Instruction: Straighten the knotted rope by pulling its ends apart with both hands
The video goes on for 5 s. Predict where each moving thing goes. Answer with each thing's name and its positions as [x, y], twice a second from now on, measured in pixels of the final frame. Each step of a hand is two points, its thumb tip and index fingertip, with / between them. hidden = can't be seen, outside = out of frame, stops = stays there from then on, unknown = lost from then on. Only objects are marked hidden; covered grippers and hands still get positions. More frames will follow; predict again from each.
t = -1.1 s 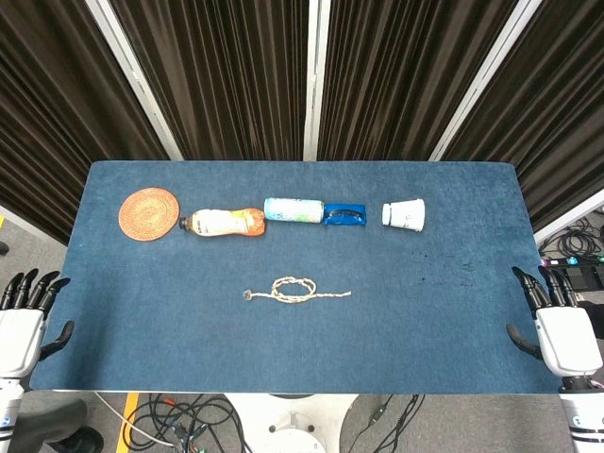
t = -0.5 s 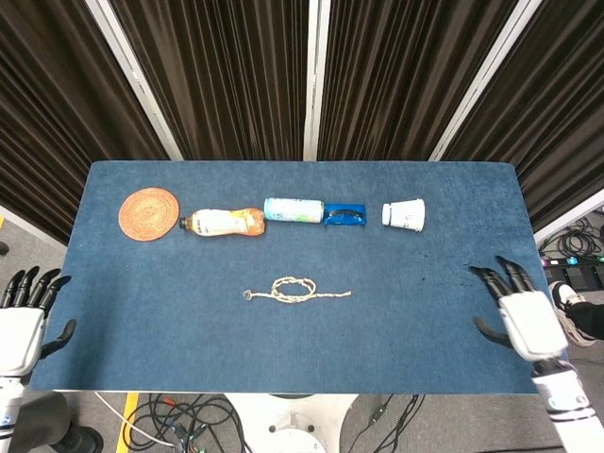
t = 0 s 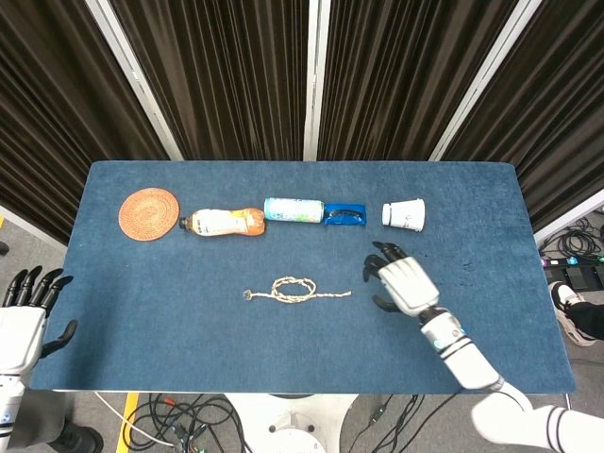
beige braided rope: [295, 292] [295, 292] [295, 292] [295, 292] [297, 291] [300, 291] [309, 289] [314, 288] [316, 288] [317, 283] [318, 270]
left robot hand: [75, 321]/[73, 277] [76, 321]/[75, 278] [76, 322]/[75, 278] [76, 323]/[75, 279] [115, 317]/[118, 277] [178, 307]/[191, 273] [244, 308]/[258, 282] [257, 300]/[265, 285] [260, 299]/[265, 289] [246, 295]/[250, 286] [207, 287]/[212, 277]
right robot hand: [374, 297]/[365, 280] [346, 296]/[340, 287] [335, 297]/[330, 290] [334, 298]/[328, 290] [341, 291]/[337, 285] [354, 279]/[350, 274] [373, 270]/[369, 263] [383, 268]/[381, 261] [385, 267]/[383, 261] [399, 267]/[397, 260] [432, 265]/[431, 258]

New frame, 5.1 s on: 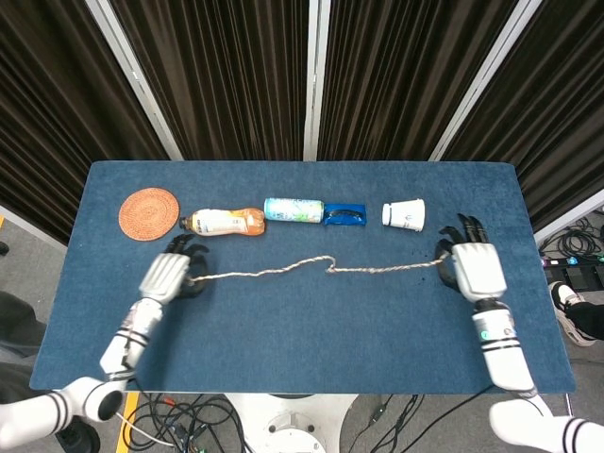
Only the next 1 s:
beige braided rope: [318, 267] [316, 280] [311, 292]
left robot hand: [199, 285]/[204, 275] [168, 294]/[171, 284] [169, 296]/[171, 288]
right robot hand: [439, 265]/[438, 258] [467, 280]/[466, 274] [454, 291]/[453, 283]

